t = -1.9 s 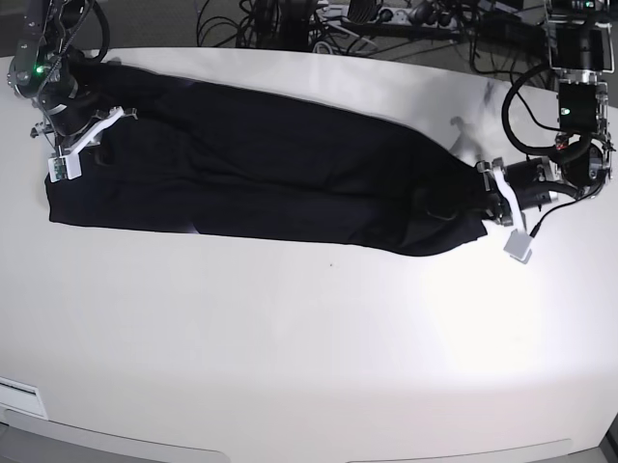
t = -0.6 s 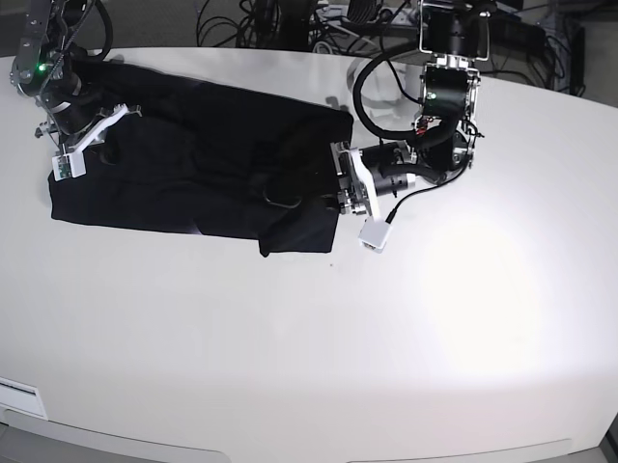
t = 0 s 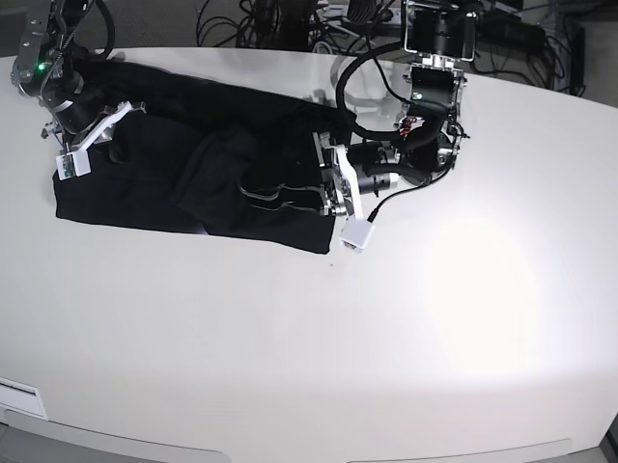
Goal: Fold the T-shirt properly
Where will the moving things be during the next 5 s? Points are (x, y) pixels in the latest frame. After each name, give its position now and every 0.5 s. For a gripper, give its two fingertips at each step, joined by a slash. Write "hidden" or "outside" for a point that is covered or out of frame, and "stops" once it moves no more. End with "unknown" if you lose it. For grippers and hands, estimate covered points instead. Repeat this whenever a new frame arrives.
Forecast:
black printed T-shirt: (198, 158) (198, 158) (198, 158) (199, 158) (207, 159) (226, 161) (228, 162) (228, 161) (229, 160) (228, 155) (176, 162)
left gripper: (118, 162)/(124, 159) (118, 162)/(124, 159) (118, 162)/(124, 159) (120, 162)/(126, 159) (118, 162)/(124, 159) (90, 163)/(98, 158) (116, 168)/(123, 163) (113, 168)/(119, 163) (108, 168)/(114, 162) (104, 150)/(110, 144) (48, 172)/(55, 166)
right gripper: (244, 204)/(240, 190) (237, 175)/(236, 169) (213, 144)/(213, 137) (260, 182)/(262, 174) (290, 184)/(290, 176) (317, 190)/(316, 182) (317, 190)/(316, 182) (318, 189)/(317, 181) (320, 188)/(319, 180) (320, 188)/(319, 180) (309, 178)/(309, 172)

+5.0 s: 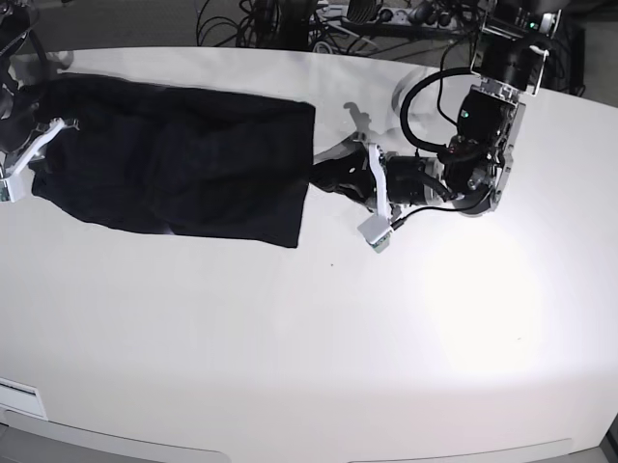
black printed T-shirt: (176, 162) (157, 160) (195, 176) (216, 175) (238, 170) (245, 168) (253, 166) (259, 164) (254, 174) (249, 196) (255, 207)
left gripper: (48, 172)/(55, 166) (50, 175)/(57, 169) (133, 193)/(139, 188) (183, 184)/(189, 178) (248, 180)/(253, 175) (235, 213)/(241, 208) (223, 247)/(229, 241) (214, 277)/(221, 272) (195, 268)/(202, 262) (164, 192)/(170, 186) (155, 160)/(162, 154)
right gripper: (309, 178)/(309, 172) (309, 167)/(309, 160) (312, 141)/(312, 134) (304, 134)/(304, 127) (321, 161)/(321, 154) (325, 162)/(325, 155) (330, 162)/(330, 156) (316, 144)/(317, 138) (269, 105)/(271, 98) (313, 202)/(314, 194) (335, 243)/(336, 235)

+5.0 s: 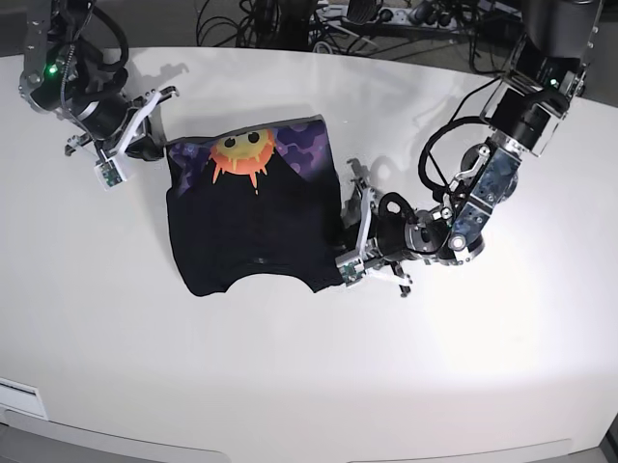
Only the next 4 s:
left gripper: (155, 160)/(162, 154) (171, 187)/(178, 181) (196, 186)/(202, 181) (169, 169)/(175, 164) (128, 173)/(135, 171) (133, 85)/(141, 83) (138, 14)/(146, 13) outside outside
right gripper: (335, 243)/(336, 235) (352, 290)/(351, 284) (343, 271)/(343, 264) (353, 269)/(353, 263) (372, 256)/(371, 250) (403, 136)/(403, 130) (428, 41)/(428, 35) outside outside

